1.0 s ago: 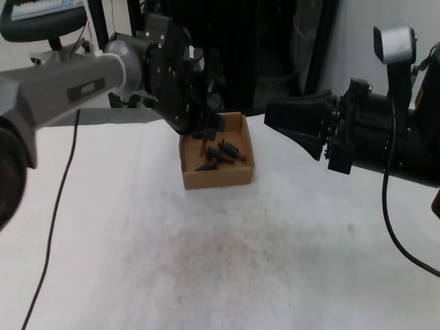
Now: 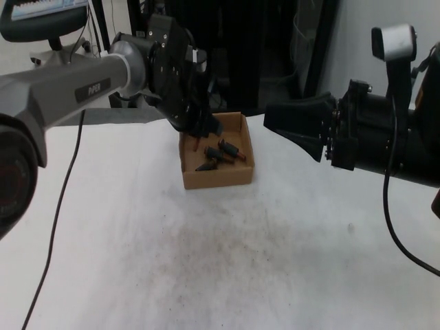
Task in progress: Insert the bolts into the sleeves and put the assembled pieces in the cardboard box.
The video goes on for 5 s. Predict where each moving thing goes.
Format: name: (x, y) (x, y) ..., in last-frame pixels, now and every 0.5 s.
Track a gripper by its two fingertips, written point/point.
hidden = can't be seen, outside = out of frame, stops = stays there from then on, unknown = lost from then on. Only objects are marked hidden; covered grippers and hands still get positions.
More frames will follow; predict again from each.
bolt with black sleeve: (199, 136) (194, 156) (188, 157) stops
left gripper: (196, 135)/(206, 137) (191, 126)/(207, 128) (170, 114)/(189, 116) (138, 141)/(157, 144) (123, 208)/(138, 210) (109, 274)/(119, 276) (101, 315)/(108, 316) (103, 311)/(110, 312) (97, 272)/(104, 274) (89, 255)/(96, 257) (83, 245)/(90, 247)
right gripper: (264, 124)/(266, 110) (264, 125)/(266, 111) (311, 110)/(314, 95) (384, 119)/(390, 103) (392, 198)/(402, 184) (401, 277)/(414, 265) (407, 323)/(421, 314) (408, 319)/(421, 312) (423, 305)/(434, 283) (432, 302)/(439, 271) (439, 300)/(439, 269)

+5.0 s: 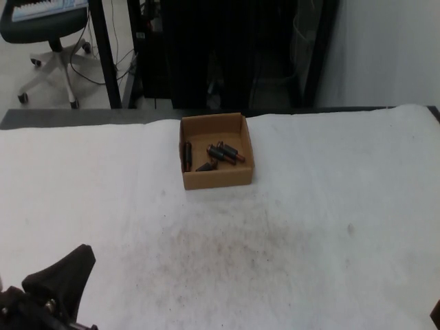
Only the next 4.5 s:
left gripper: (83, 245)/(90, 247) (72, 244)/(79, 247) (74, 289)/(81, 291) (75, 324)/(82, 327) stops

